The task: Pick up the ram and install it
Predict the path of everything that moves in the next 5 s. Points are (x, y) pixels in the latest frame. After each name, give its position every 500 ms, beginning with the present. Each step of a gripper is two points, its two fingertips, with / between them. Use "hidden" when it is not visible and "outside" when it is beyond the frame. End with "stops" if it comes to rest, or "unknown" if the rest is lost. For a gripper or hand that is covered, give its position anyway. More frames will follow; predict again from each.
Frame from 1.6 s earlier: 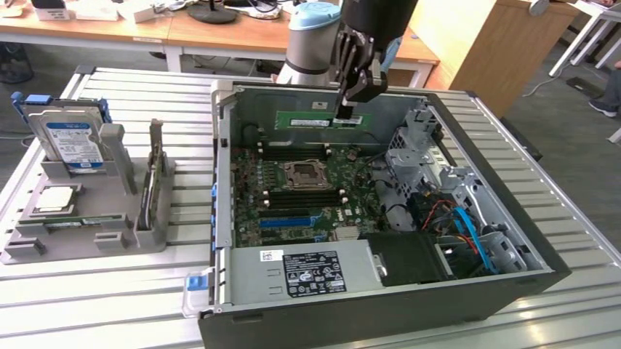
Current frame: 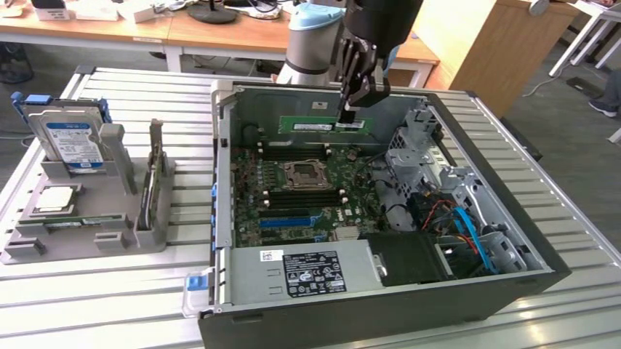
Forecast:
green RAM stick: (325, 125) (326, 126) (326, 127) (325, 130) (324, 133) (323, 136) (323, 137) (323, 137) (323, 138) (322, 142) (321, 145)
black robot gripper: (346, 123)/(345, 119) (346, 124)/(345, 120) (346, 125)/(345, 121) (345, 129)/(344, 125) (344, 132)/(344, 128) (344, 135)/(343, 131) (343, 136)/(343, 132) (343, 136)/(342, 132) (343, 137)/(342, 134) (342, 141)/(341, 137) (340, 144)/(339, 140)

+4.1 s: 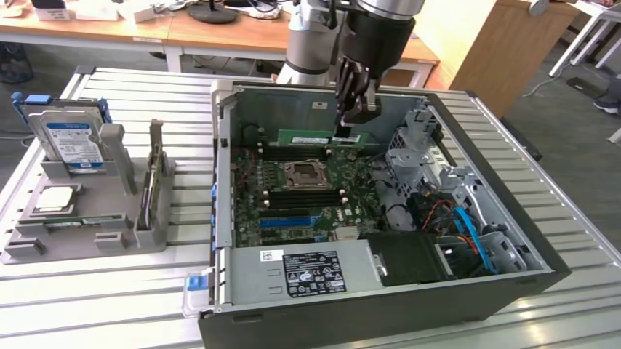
green RAM stick: (323, 139) (322, 142) (321, 146) (319, 150) (319, 153) (318, 155) (317, 158) (317, 161) (316, 164) (315, 166) (314, 169)
black robot gripper: (343, 138)/(342, 134) (341, 141)/(340, 137) (340, 145)/(339, 141) (339, 149)/(338, 145) (338, 152)/(337, 148) (337, 154)/(336, 151) (336, 157)/(335, 153) (335, 160)/(334, 156) (334, 163)/(333, 159) (334, 165)/(333, 161) (333, 168)/(332, 164)

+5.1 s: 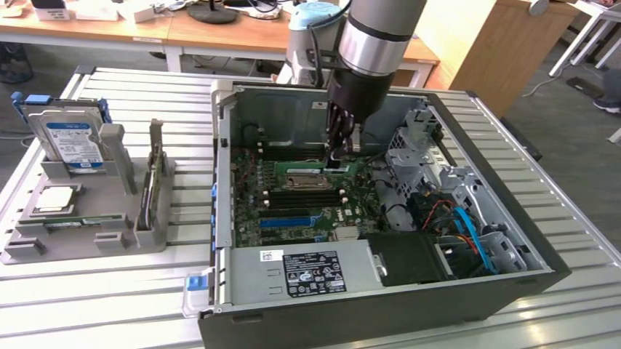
green RAM stick: (314, 170) (314, 173) (314, 175) (314, 175) (313, 176) (313, 178) (311, 181) (310, 184) stops
black robot gripper: (333, 169)/(332, 165) (332, 172)/(331, 168) (332, 174)/(331, 170) (331, 174)/(330, 170) (331, 175)/(330, 171) (330, 176)/(329, 172) (329, 179)/(328, 175) (327, 183)/(326, 179) stops

